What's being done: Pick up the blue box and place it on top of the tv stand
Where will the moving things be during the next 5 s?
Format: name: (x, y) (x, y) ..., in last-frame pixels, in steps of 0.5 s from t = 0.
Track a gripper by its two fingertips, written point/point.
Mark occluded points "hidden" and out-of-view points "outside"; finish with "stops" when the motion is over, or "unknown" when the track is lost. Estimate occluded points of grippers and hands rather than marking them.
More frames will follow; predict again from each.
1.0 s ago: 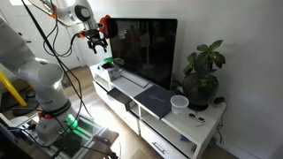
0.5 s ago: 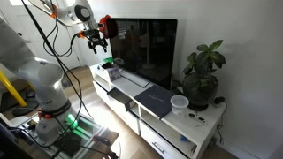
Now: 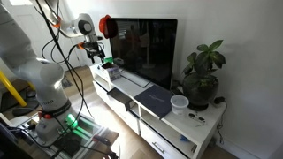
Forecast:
blue open shoe box: (124, 97) (124, 97) (124, 97) (124, 97) (124, 97) (124, 97) (124, 97) (124, 97) (123, 97) (118, 98) (109, 98)
gripper: (103, 63)/(95, 63) (105, 75)/(99, 74) (106, 75)/(100, 74) (108, 85)/(102, 83) (108, 91)/(103, 88) (111, 91)/(106, 89) (113, 94)/(108, 92) (111, 95)/(110, 94) (110, 94)/(110, 94) (103, 94)/(103, 94) (93, 91)/(93, 91)

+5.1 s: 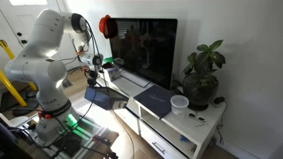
blue open shoe box: (107, 98) (100, 94) (99, 89) (107, 83) (116, 82) (120, 85) (122, 86) stops
gripper: (91, 90)/(90, 90) (84, 86)/(84, 86) (82, 79)/(81, 79) (87, 73)/(87, 73) (98, 75)/(98, 75) (103, 79)/(103, 79) (106, 81)/(105, 81) (109, 81)/(108, 81) (111, 76)/(106, 75) (119, 67)/(111, 67) (123, 60)/(115, 61)

